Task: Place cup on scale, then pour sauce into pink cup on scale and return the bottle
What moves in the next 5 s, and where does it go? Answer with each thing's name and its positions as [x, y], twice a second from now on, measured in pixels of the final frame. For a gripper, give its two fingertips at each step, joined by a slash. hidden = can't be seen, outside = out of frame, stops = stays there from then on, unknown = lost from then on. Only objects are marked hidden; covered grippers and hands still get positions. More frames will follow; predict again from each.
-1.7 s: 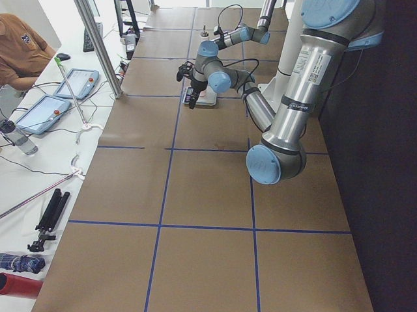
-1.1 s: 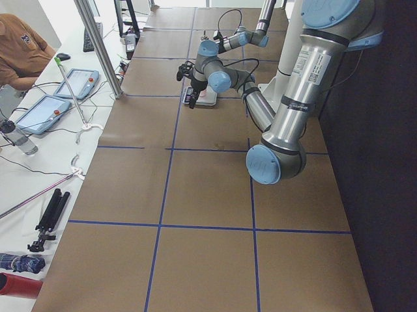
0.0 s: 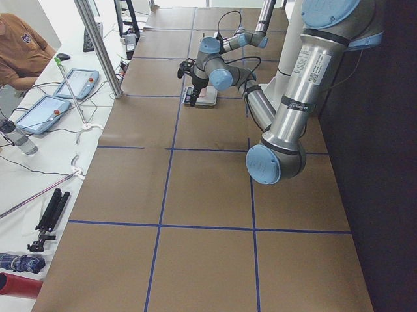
robot's left gripper: [192, 106]/[197, 96] [193, 106]/[198, 96] [193, 107]/[198, 96] [193, 107]/[198, 96] [192, 110]/[197, 100] [180, 120]/[187, 111] [165, 141]/[174, 130] [151, 174]/[161, 159] [144, 203]/[157, 183] [148, 214]/[159, 193] [152, 214]/[161, 193]
robot's right gripper: [203, 60]/[205, 53] [204, 60]/[206, 54] [210, 60]/[211, 53] [216, 57]/[217, 50] [223, 51]/[222, 44] [221, 43]/[219, 36] [210, 27]/[209, 21] [202, 11]/[200, 5] [207, 7]/[205, 1] [208, 8]/[206, 3] [207, 13]/[206, 8]

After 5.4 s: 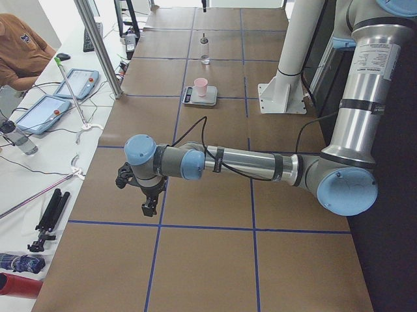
robot's left gripper: [154, 213]/[163, 191] [160, 218]/[167, 195] [163, 219]/[169, 196] [165, 221]/[170, 198] [165, 224]/[171, 201] [165, 222]/[171, 200] [163, 218]/[171, 196] [164, 219]/[171, 197] [166, 218]/[173, 196] stops

